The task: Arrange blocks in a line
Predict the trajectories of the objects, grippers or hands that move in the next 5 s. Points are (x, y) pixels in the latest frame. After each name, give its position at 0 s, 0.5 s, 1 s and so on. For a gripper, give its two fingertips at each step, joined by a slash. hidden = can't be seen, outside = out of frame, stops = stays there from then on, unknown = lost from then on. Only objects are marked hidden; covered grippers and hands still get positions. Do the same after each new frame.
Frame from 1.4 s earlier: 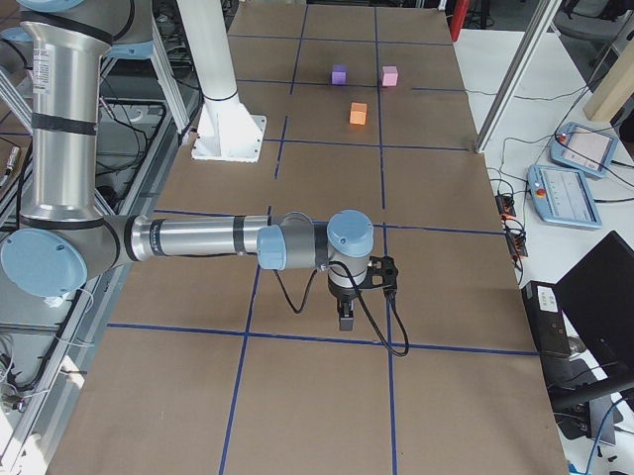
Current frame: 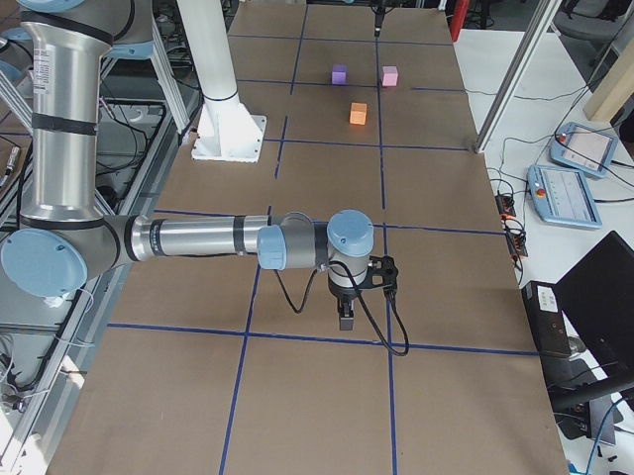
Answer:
orange foam block: (358, 114) (358, 114) (358, 114) (358, 114) (360, 106) (364, 91) (367, 76) stops
right gripper: (377, 38)/(377, 36) (372, 76)/(372, 70) (366, 111)/(366, 101) (362, 117)/(362, 107) (361, 112)/(361, 103) (364, 96)/(364, 88) (366, 81)/(367, 73) (365, 79)/(366, 71) (374, 58)/(374, 51) (383, 38)/(383, 31) outside

